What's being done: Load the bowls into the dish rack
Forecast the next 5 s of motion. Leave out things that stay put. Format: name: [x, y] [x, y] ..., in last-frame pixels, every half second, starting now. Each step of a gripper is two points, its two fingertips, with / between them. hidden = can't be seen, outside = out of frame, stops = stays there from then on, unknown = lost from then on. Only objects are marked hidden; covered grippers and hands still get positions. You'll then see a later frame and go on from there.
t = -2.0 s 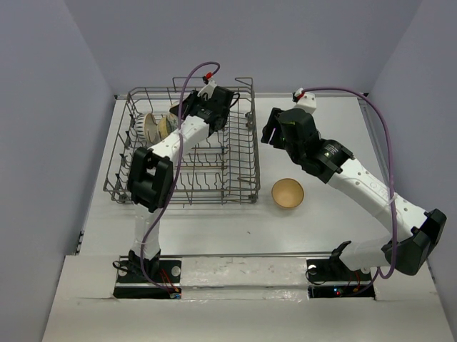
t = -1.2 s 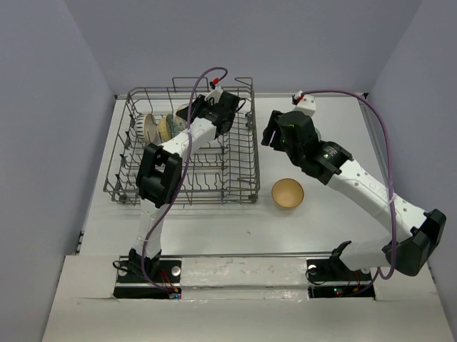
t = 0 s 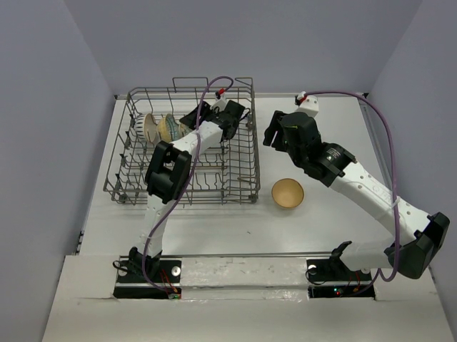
tan bowl: [288, 194] [288, 194] [288, 194] [288, 194] [288, 194] [288, 194] [289, 190] [303, 160] [278, 123] [257, 115] [256, 117]
robot's left gripper: [181, 120]/[188, 125] [179, 114]/[190, 120] [183, 109]/[198, 112] [171, 108]/[191, 108] [176, 116]/[195, 117] [176, 115]/[195, 116] [178, 116]/[197, 117] [189, 113]/[208, 115] [204, 98]/[223, 100] [220, 105]/[238, 108] [233, 116]/[247, 119]
robot's right gripper: [266, 131]/[283, 134] [266, 131]/[283, 134] [277, 129]/[295, 133] [308, 169]/[325, 176] [300, 192]/[316, 199] [294, 198]/[306, 205] [299, 199]/[300, 199] [316, 167]/[317, 167] [292, 127]/[293, 127] [270, 118]/[271, 118] [267, 119]/[268, 120]

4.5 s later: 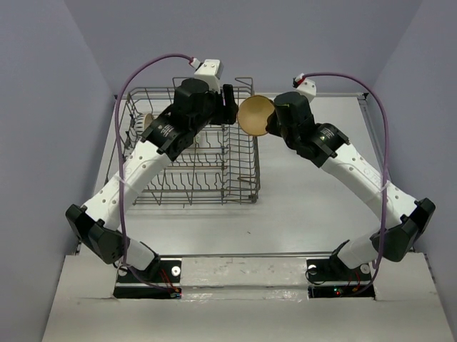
tan bowl: [257, 115] [256, 117] [256, 116] [248, 119] [216, 95] hidden hidden [202, 112] stops
robot's left gripper: [220, 105]/[238, 108] [233, 116]/[247, 119] [240, 116]/[243, 116] [234, 116]/[235, 116] [198, 94]/[199, 94] [191, 94]/[192, 95] [190, 104]/[191, 104] [197, 105]/[198, 106] [199, 108]/[199, 109] stops
robot's right gripper: [270, 118]/[271, 118] [267, 119]/[268, 120] [268, 119]/[269, 119] [262, 110]/[279, 115] [274, 110]/[291, 116] [278, 118]/[295, 124] [280, 123]/[297, 128] [284, 122]/[301, 129] stops

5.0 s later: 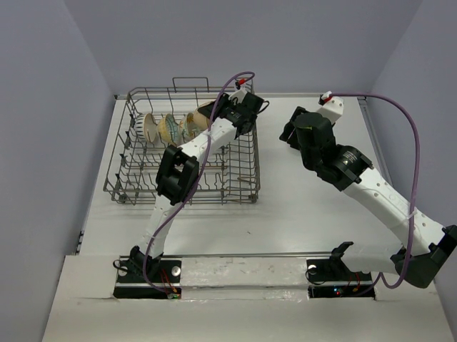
robot's left gripper: [200, 110]/[201, 111] [201, 110]/[202, 110] [202, 109]/[203, 110] [201, 108]/[204, 111] [202, 109]/[205, 112] [201, 97]/[208, 100] [207, 104]/[218, 110] [209, 116]/[218, 122] [209, 116]/[219, 121] [211, 119]/[221, 124] [215, 123]/[216, 124]

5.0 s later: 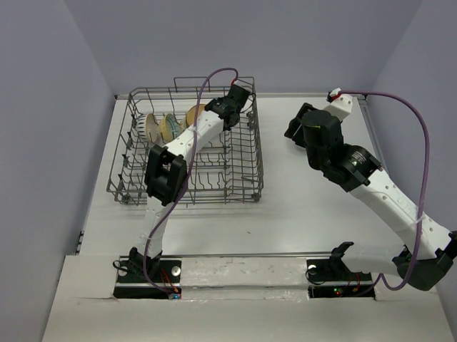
tan bowl: [200, 118] [199, 116] [217, 110] [241, 140] [245, 141] [246, 144] [246, 147] stops
robot's left gripper: [215, 123]/[216, 124] [215, 123]/[215, 123] [235, 109]/[235, 109] [252, 141]/[252, 141] [252, 137]/[252, 137] [251, 141]/[251, 141] [250, 144]/[250, 144] [249, 146]/[249, 146] [249, 146]/[249, 146] [249, 146]/[249, 146] [245, 145]/[245, 145]
robot's right gripper: [292, 121]/[309, 127] [292, 121]/[309, 127] [292, 121]/[309, 127] [294, 120]/[311, 127] [294, 121]/[310, 128] [293, 123]/[310, 129] [282, 127]/[299, 132] [263, 133]/[280, 135] [256, 138]/[270, 140] [258, 138]/[264, 139] [257, 138]/[263, 139]

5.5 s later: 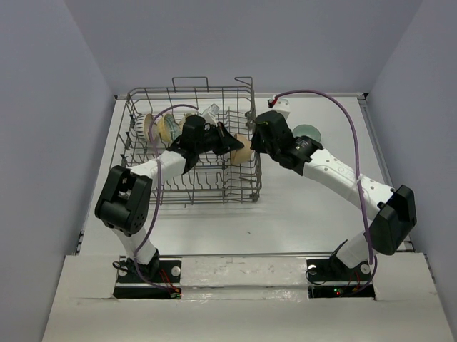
robot's left gripper: [241, 145]/[241, 145] [234, 143]/[236, 142] [229, 142]/[232, 141] [225, 142]/[232, 140] [224, 142]/[231, 140] [219, 144]/[227, 142] [217, 152]/[225, 150] [218, 134]/[228, 133] [207, 130]/[219, 129] [207, 134]/[219, 133] [208, 135]/[220, 134]
robot's right gripper: [254, 138]/[260, 139] [254, 139]/[259, 139] [254, 138]/[259, 139] [254, 138]/[259, 139] [254, 138]/[259, 139] [254, 138]/[259, 139] [254, 138]/[260, 139] [254, 124]/[269, 126] [322, 111]/[336, 121] [314, 138]/[325, 146] [317, 144]/[318, 144]

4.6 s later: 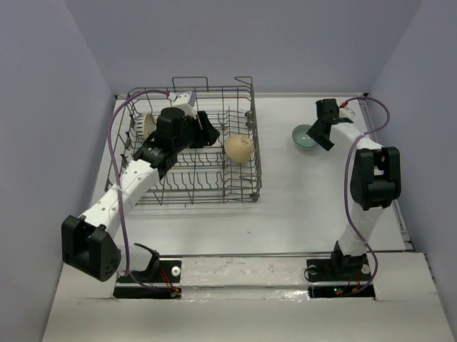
pale green bowl: [306, 137] [309, 129] [302, 122] [280, 121] [266, 119] [269, 120] [283, 114] [283, 118] [283, 118] [284, 118] [285, 115]
robot's left gripper: [207, 134]/[219, 133] [208, 135]/[220, 135] [221, 113]/[238, 117] [241, 132]/[260, 145] [253, 140]/[267, 156] [274, 141]/[285, 159] [282, 137]/[291, 153] [284, 144]/[284, 145] [282, 143]/[282, 143] [281, 142]/[282, 143] [277, 136]/[285, 150]
robot's right gripper: [314, 138]/[324, 146] [317, 143]/[317, 143] [319, 101]/[319, 101] [286, 118]/[286, 118] [282, 119]/[282, 119] [286, 118]/[286, 118] [300, 113]/[300, 113] [300, 116]/[300, 116] [300, 116]/[300, 116] [302, 115]/[302, 115] [303, 111]/[303, 111]

